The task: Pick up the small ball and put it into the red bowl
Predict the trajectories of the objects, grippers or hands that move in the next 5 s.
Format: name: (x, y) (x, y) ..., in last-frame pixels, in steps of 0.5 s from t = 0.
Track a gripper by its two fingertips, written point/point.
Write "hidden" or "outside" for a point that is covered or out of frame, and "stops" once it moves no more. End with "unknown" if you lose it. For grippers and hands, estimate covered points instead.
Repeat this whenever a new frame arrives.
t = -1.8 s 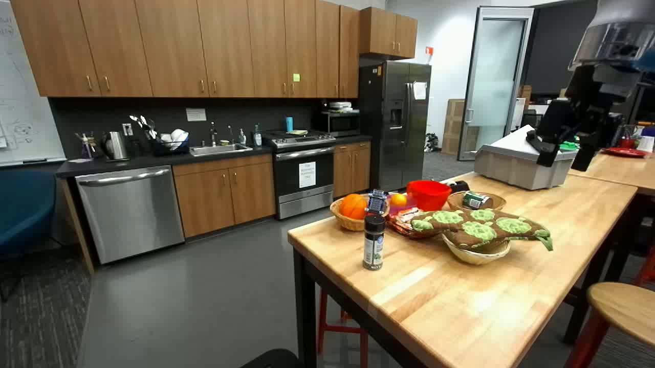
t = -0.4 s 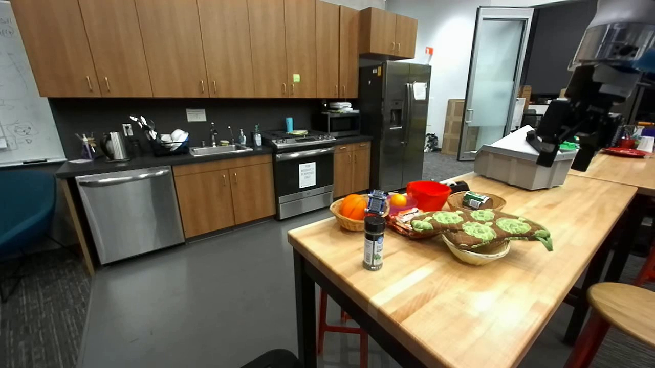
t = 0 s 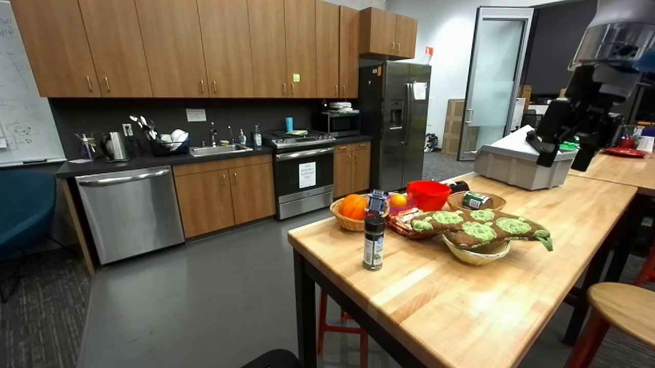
gripper: (574, 172)/(543, 168) (574, 172)/(543, 168) (574, 171)/(542, 167) (568, 169)/(538, 168) (545, 172)/(517, 174) (534, 200)/(508, 207) (528, 220)/(505, 235) (516, 224)/(496, 242) (485, 229)/(471, 252) (441, 223)/(428, 245) (393, 213)/(380, 234)

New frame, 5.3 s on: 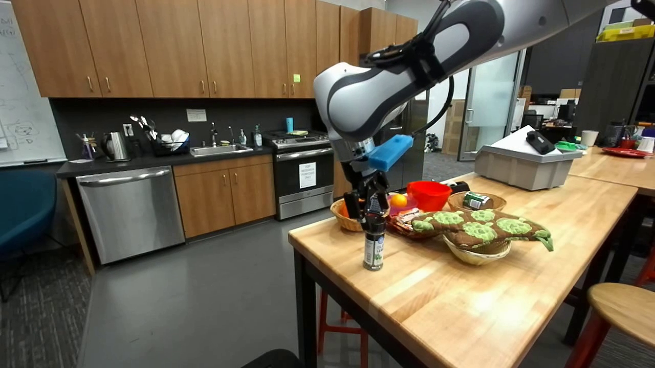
spice bottle with black cap: (374, 242) (373, 242) (372, 242) (391, 248) (448, 264) (506, 281) (543, 281) (581, 283) hidden hidden hidden
gripper: (385, 210)/(369, 230) (385, 199)/(366, 217) (385, 195)/(365, 213) (383, 198)/(363, 215) (375, 249)/(353, 269) (381, 272)/(358, 293) (374, 260)/(350, 280) (365, 209)/(339, 226) (368, 162)/(343, 182) (365, 161)/(344, 186) (347, 186)/(329, 210)

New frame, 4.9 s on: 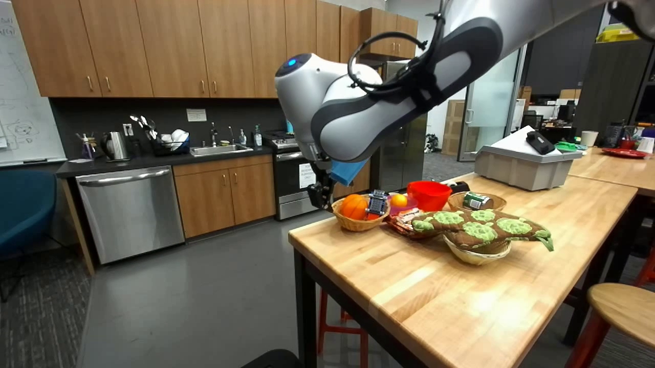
gripper: (350, 185)/(331, 210) (339, 174)/(323, 197) (345, 167)/(327, 187) (359, 152)/(339, 168) (356, 165)/(334, 179) (356, 189)/(335, 202) (358, 189)/(336, 202) (372, 188)/(352, 201) (373, 186)/(353, 200) (363, 192)/(343, 205) (371, 195)/(351, 208)

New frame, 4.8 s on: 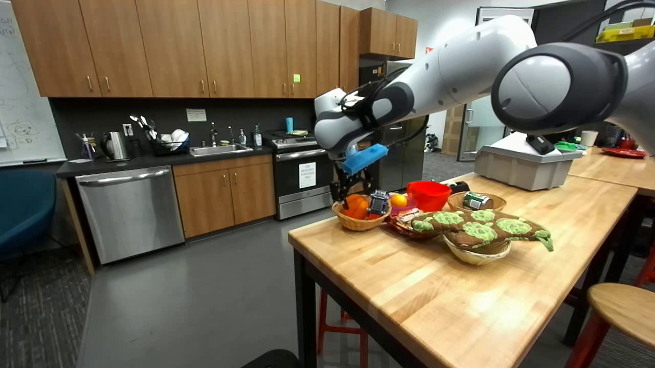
gripper: (367, 195)/(348, 208) (368, 198)/(355, 208) (361, 202)/(356, 205) (361, 198)/(348, 207) (358, 195)/(338, 209) (359, 187)/(342, 205) (359, 185)/(342, 203) (375, 183)/(359, 201) (368, 192)/(351, 209) (366, 201)/(348, 217) (367, 198)/(350, 214)

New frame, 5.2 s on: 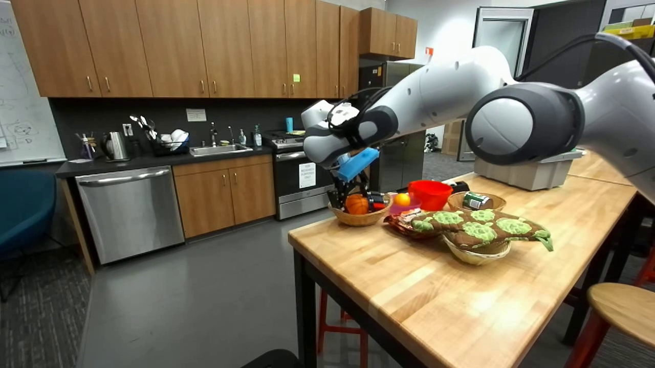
orange plush basketball: (356, 206) (355, 206) (355, 206) (345, 202) (327, 194) (329, 172) (355, 141) (392, 134) (417, 130) (419, 123) (421, 116)
wicker basket: (360, 209) (359, 209) (359, 210) (353, 210) (345, 211) stops
blue and red toy truck: (376, 201) (374, 201) (374, 202) (364, 204) (347, 208) (339, 210) stops
gripper: (366, 198)/(349, 214) (362, 197)/(346, 213) (361, 200)/(351, 210) (352, 200)/(344, 208) (330, 192)/(321, 201) (331, 165)/(321, 175) (362, 132)/(351, 142) (400, 127)/(387, 137) (435, 126)/(421, 135) (437, 122)/(424, 131) (429, 111)/(417, 118)

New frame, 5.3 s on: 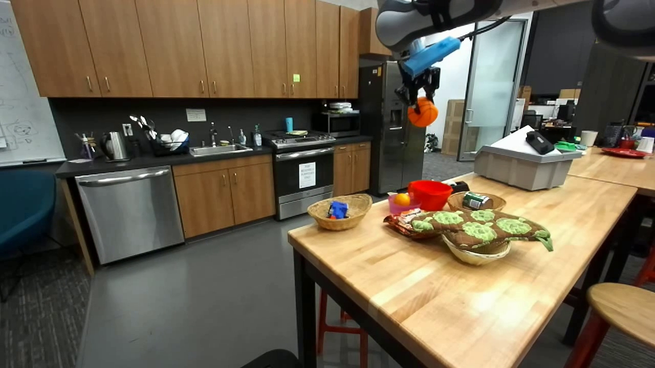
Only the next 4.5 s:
orange plush basketball: (423, 112) (423, 129) (423, 146) (399, 183) hidden hidden hidden hidden hidden (276, 352)
gripper: (432, 106)/(420, 113) (439, 109)/(427, 116) (438, 105)/(418, 117) (436, 99)/(413, 114) (430, 102)/(407, 116) (391, 126)/(369, 136) (380, 155)/(357, 165) (392, 170)/(366, 178) (402, 194)/(374, 203) (436, 204)/(407, 213)

